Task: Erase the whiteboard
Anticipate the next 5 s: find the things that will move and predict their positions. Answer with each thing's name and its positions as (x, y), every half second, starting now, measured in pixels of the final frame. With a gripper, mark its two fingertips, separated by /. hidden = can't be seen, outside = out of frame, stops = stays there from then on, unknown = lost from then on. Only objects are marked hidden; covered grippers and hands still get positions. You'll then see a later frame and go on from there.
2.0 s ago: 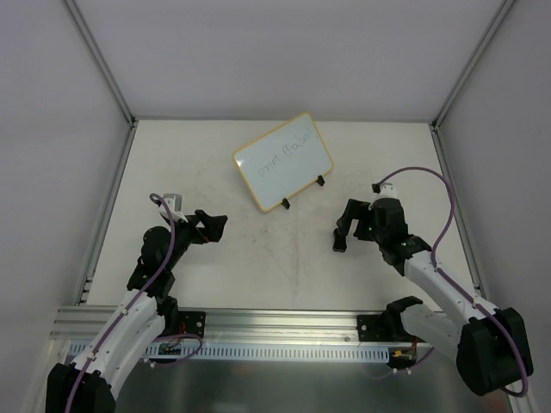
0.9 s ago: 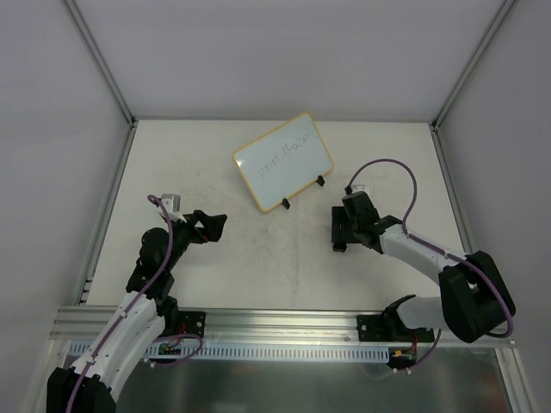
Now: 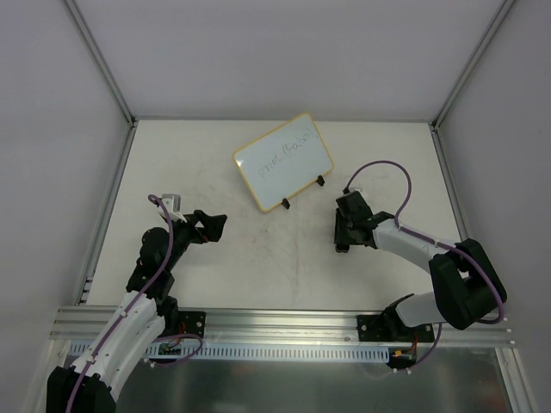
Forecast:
black bone-shaped eraser: (342, 241) (342, 241) (341, 232) (341, 226) (340, 223) (335, 217) (332, 215) (327, 209) (312, 196) (286, 192) (267, 183)
left gripper: (227, 216)/(219, 240) (229, 219)/(220, 243) (232, 199)/(221, 222) (235, 180)/(222, 202) (239, 164)/(225, 183) (243, 159)/(230, 174) (245, 160)/(236, 169) (250, 158)/(245, 163) (251, 158)/(248, 162) stops
right gripper: (336, 242)/(348, 242) (336, 242)/(348, 242) (336, 234)/(347, 233) (336, 228)/(347, 226) (336, 225)/(346, 223) (332, 219)/(342, 217) (328, 216)/(339, 214) (323, 210)/(334, 207) (308, 197)/(318, 194) (283, 194)/(293, 190) (264, 185)/(273, 180)

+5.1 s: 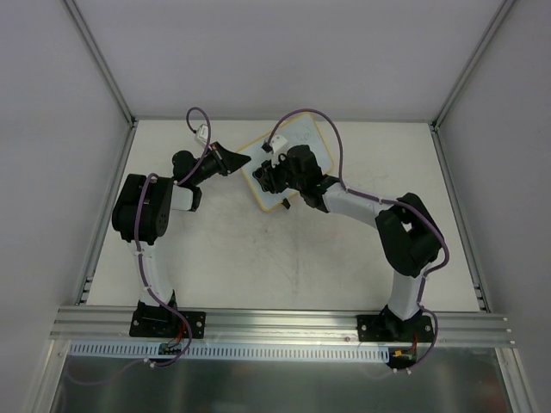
black bone-shaped eraser: (263, 180) (259, 178) (268, 170) (282, 158) (281, 156) (273, 161) (258, 178) (262, 182) (286, 175) (306, 165) (298, 161)
right gripper: (259, 182)/(269, 177) (256, 181)/(265, 176) (265, 172)/(275, 167) (278, 160)/(288, 155) (277, 158)/(287, 153) (269, 163)/(279, 158) (255, 180)/(264, 175) (259, 184)/(268, 180) (282, 177)/(292, 172) (303, 167)/(312, 163) (294, 162)/(304, 159)

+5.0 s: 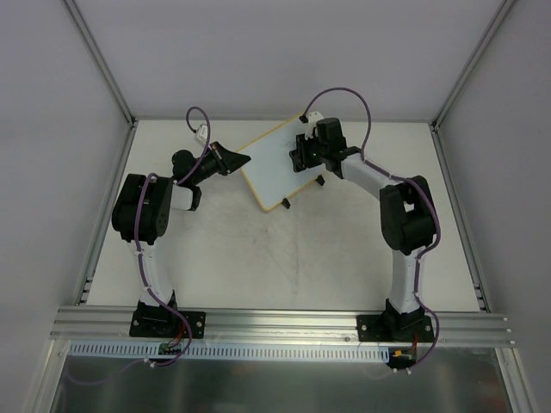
black bone-shaped eraser: (297, 161) (278, 158) (277, 151) (299, 143) (317, 141) (322, 140) (314, 142) (291, 148) (281, 154) (293, 152) (301, 151)
right gripper: (294, 162)/(303, 158) (274, 158)/(284, 155) (274, 151)/(283, 148) (295, 144)/(305, 141) (313, 141)/(323, 140) (318, 140)/(328, 139) (309, 142)/(320, 141) (286, 149)/(297, 147) (277, 154)/(287, 152) (289, 152)/(299, 151) (297, 151)/(307, 149)

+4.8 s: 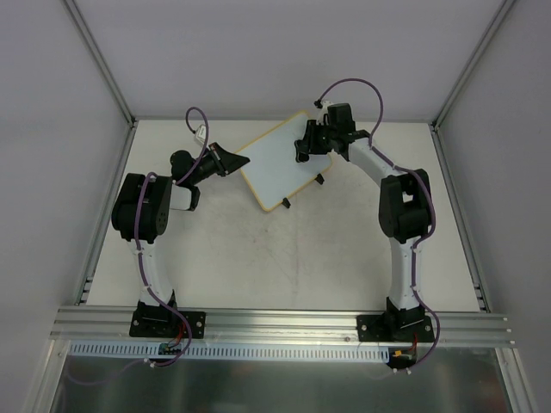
black bone-shaped eraser: (301, 151) (295, 149) (283, 144) (299, 137) (310, 136) (312, 137) (304, 138) (286, 140) (285, 139) (302, 130) (306, 141)
right gripper: (298, 151)/(307, 150) (292, 149)/(301, 147) (280, 144)/(289, 143) (295, 137)/(305, 135) (306, 136)/(316, 135) (309, 137)/(318, 135) (300, 138)/(310, 136) (282, 140)/(292, 138) (281, 138)/(291, 137) (299, 128)/(308, 130) (302, 139)/(312, 140)

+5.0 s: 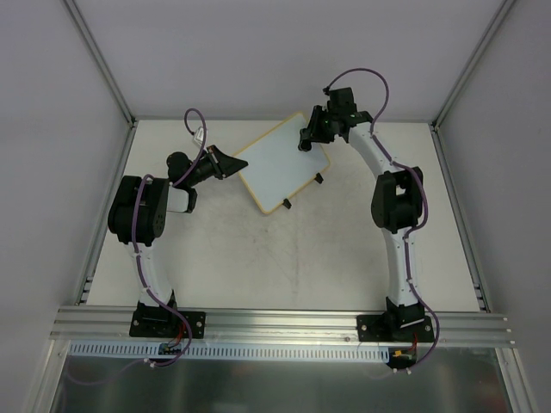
black bone-shaped eraser: (306, 140) (307, 151) (308, 146) (312, 141) (313, 139) (298, 145) (278, 157) (265, 166) (257, 176) (260, 192) (264, 212)
right gripper: (302, 139)/(312, 139) (303, 150)/(313, 150) (305, 144)/(314, 146) (308, 139)/(318, 141) (309, 137)/(319, 138) (294, 145)/(304, 144) (273, 157)/(284, 156) (261, 166)/(271, 164) (252, 177)/(263, 174) (256, 193)/(266, 191) (260, 213)/(270, 210)

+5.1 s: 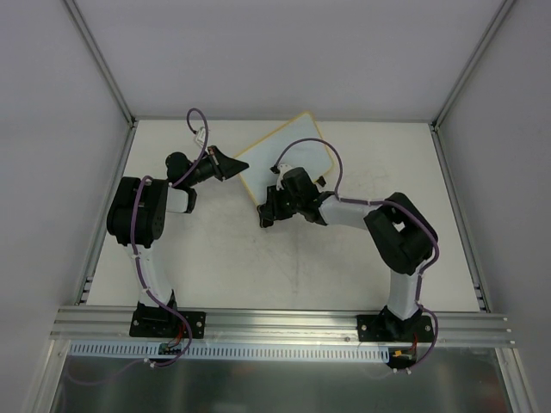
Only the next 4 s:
yellow-framed whiteboard: (285, 161) (289, 170) (291, 175) stops
black bone-shaped eraser: (265, 216) (281, 227) (311, 249) (325, 255) stops
left gripper: (249, 164)/(246, 168) (254, 169)/(251, 172) (256, 171)/(253, 175) (256, 171)/(253, 175) (257, 172)/(254, 176) (252, 172)/(248, 177) (234, 175)/(228, 185) (216, 183)/(205, 209) (215, 210)/(205, 236)
right gripper: (261, 217)/(271, 214) (277, 229)/(287, 225) (307, 250)/(317, 246) (320, 254)/(331, 251) (318, 250)/(332, 249) (320, 245)/(336, 245) (327, 242)/(344, 242) (335, 243)/(353, 245) (339, 250)/(357, 251)

